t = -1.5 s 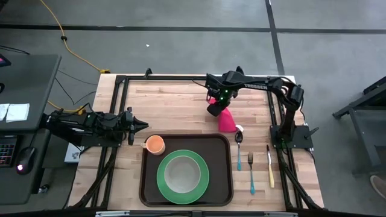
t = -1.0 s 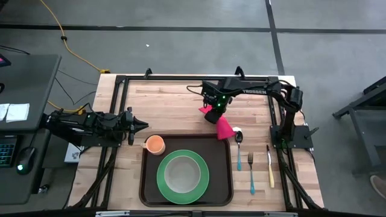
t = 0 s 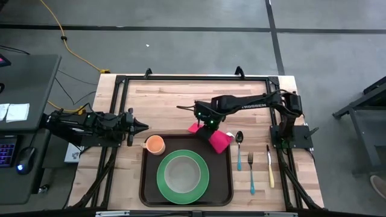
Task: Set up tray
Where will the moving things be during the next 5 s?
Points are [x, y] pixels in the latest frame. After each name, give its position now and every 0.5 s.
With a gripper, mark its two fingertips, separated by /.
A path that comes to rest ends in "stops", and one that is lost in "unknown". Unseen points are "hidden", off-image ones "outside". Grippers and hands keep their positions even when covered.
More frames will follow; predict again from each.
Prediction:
pink cloth napkin: [212, 136] [213, 141] [215, 146] [217, 151] [218, 158] [219, 165] [219, 165] [219, 166] [220, 165] [220, 166] [223, 168]
robot's right gripper: [206, 135]/[206, 135] [206, 136]/[206, 136] [210, 142]/[210, 142] [210, 150]/[210, 150] [211, 156]/[211, 156] [210, 163]/[210, 163] [210, 163]/[210, 163] [210, 163]/[210, 163] [211, 163]/[211, 163] [211, 163]/[211, 163] [214, 165]/[214, 165]

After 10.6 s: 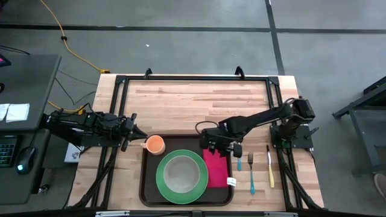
robot's right gripper: [213, 155]/[218, 157] [225, 150]/[231, 151] [238, 145]/[244, 146] [250, 147]/[256, 147] [256, 156]/[262, 156] [258, 158]/[264, 158] [257, 161]/[262, 160] [253, 164]/[258, 164] [251, 168]/[256, 167] [250, 170]/[255, 170] [249, 171]/[254, 170]

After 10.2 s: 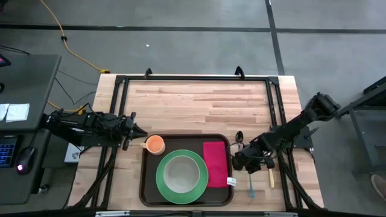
fork with teal handle: [250, 175] [236, 171] [223, 162] [218, 163] [214, 164] stops
robot's right gripper: [248, 174]/[248, 174] [235, 168]/[235, 168] [222, 159]/[222, 159] [219, 157]/[219, 157] [212, 160]/[212, 160] [215, 159]/[215, 159] [216, 161]/[216, 161] stops

